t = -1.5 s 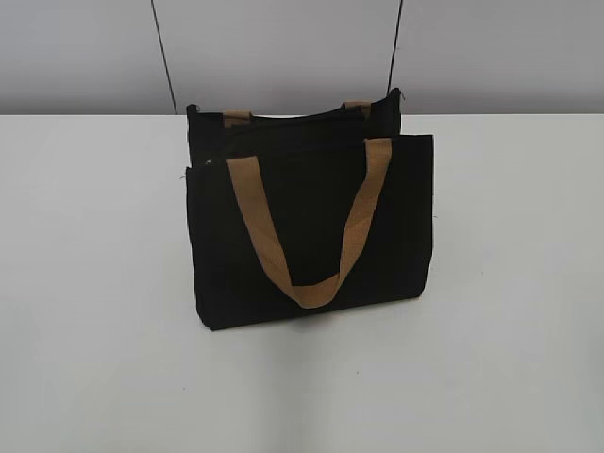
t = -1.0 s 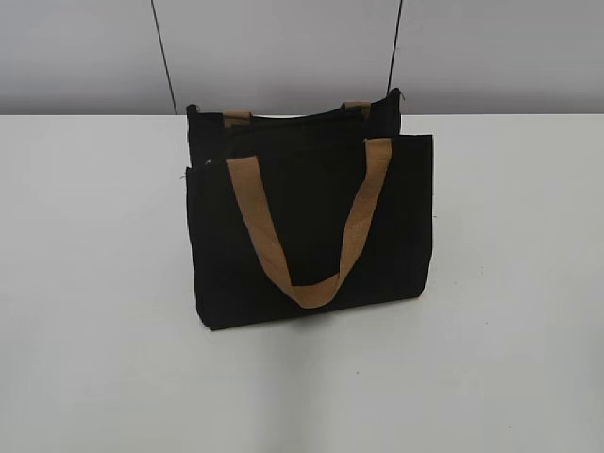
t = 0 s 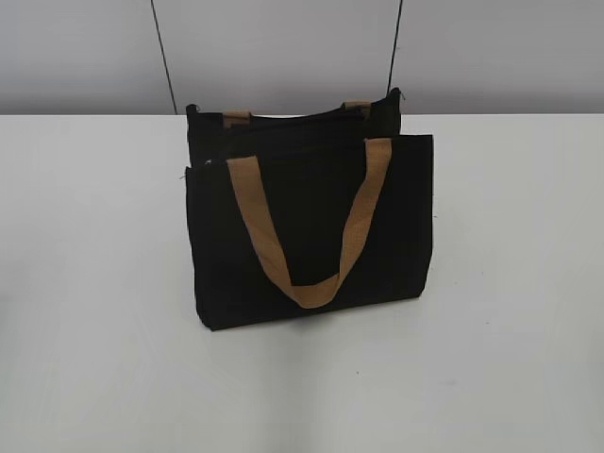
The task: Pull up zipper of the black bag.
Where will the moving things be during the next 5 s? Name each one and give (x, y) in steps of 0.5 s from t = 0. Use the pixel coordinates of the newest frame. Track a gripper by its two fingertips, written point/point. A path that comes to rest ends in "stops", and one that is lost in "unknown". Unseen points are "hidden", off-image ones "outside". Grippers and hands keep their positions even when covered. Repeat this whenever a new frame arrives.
metal zipper pull with ring: hidden hidden hidden hidden hidden hidden hidden (177, 143) (217, 139) (229, 138) (229, 138)
robot's left gripper: outside outside (61, 85)/(85, 86) (114, 173)/(135, 179) (176, 225)/(195, 239) (201, 227)/(220, 244) (210, 224)/(212, 225) (191, 186)/(191, 187) (173, 129)/(174, 129) (170, 119)/(170, 119) (168, 115)/(168, 115)

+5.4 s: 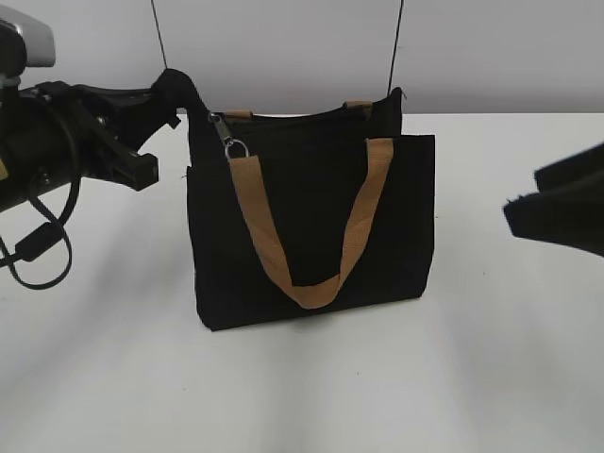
metal zipper pull with ring: (228, 138) (228, 138) (227, 138) (226, 138) (226, 139) stops
robot's left gripper: (168, 103)/(168, 103) (168, 102)/(168, 102) (168, 101)/(168, 101) (168, 101)/(168, 101) (168, 101)/(168, 101) (161, 117)/(161, 117) (150, 133)/(150, 133) (153, 113)/(153, 113) (165, 106)/(165, 106) stops
robot's right gripper: (504, 214)/(529, 183) (298, 160)/(318, 131) (222, 142)/(245, 118) (216, 142)/(233, 129) (226, 133)/(226, 133) (234, 126)/(234, 126) (241, 121)/(241, 121) (224, 129)/(244, 114) (215, 139)/(236, 126) (215, 146)/(225, 141) (220, 144)/(220, 144)

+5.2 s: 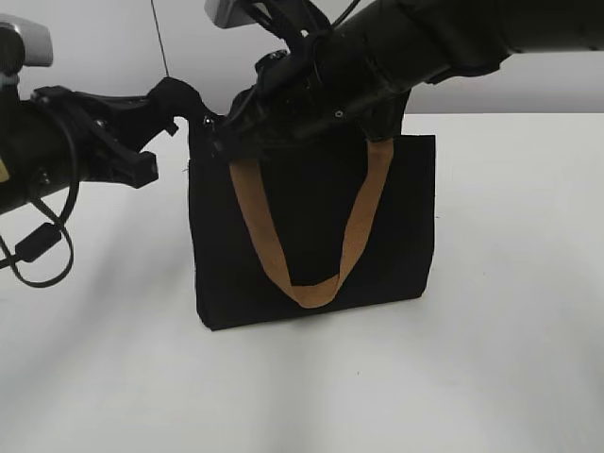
metal zipper pull with ring: (221, 139) (214, 141) (216, 140) (218, 139) (217, 139) (214, 142) (211, 144) (214, 143) (218, 141) (226, 141) (237, 142)
robot's left gripper: (165, 109)/(165, 109) (155, 157)/(155, 157) (160, 138)/(160, 138) (163, 130)/(163, 130) (163, 130)/(163, 130) (156, 152)/(156, 152) (133, 161)/(133, 161) (137, 152)/(137, 152) (162, 121)/(162, 121) (160, 118)/(160, 118) (137, 137)/(137, 137)
robot's right gripper: (221, 144)/(221, 144) (224, 145)/(224, 145) (219, 148)/(229, 142) (209, 135)/(227, 127) (218, 132)/(218, 132) (232, 138)/(232, 138) (239, 135)/(239, 135) (217, 127)/(228, 122) (207, 145)/(227, 138) (219, 145)/(219, 145) (241, 139)/(241, 139)

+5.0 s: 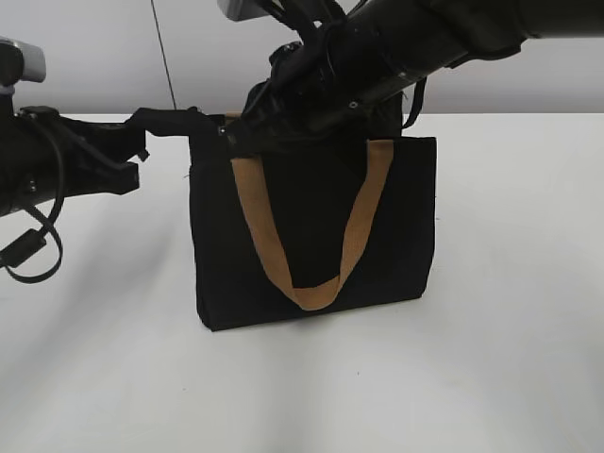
metal zipper pull with ring: (237, 142) (274, 137) (329, 122) (378, 123) (380, 127) (375, 129) stops
robot's left gripper: (137, 137)/(137, 137) (131, 161)/(131, 161) (130, 165)/(130, 165) (130, 166)/(130, 166) (128, 167)/(129, 167) (95, 176)/(130, 176) (5, 234)/(47, 232) outside outside stops
robot's right gripper: (241, 139)/(241, 139) (285, 128)/(285, 128) (343, 108)/(343, 108) (392, 113)/(392, 113) (393, 113)/(396, 112) (399, 105)/(419, 99) (435, 168)/(458, 153) outside outside stops

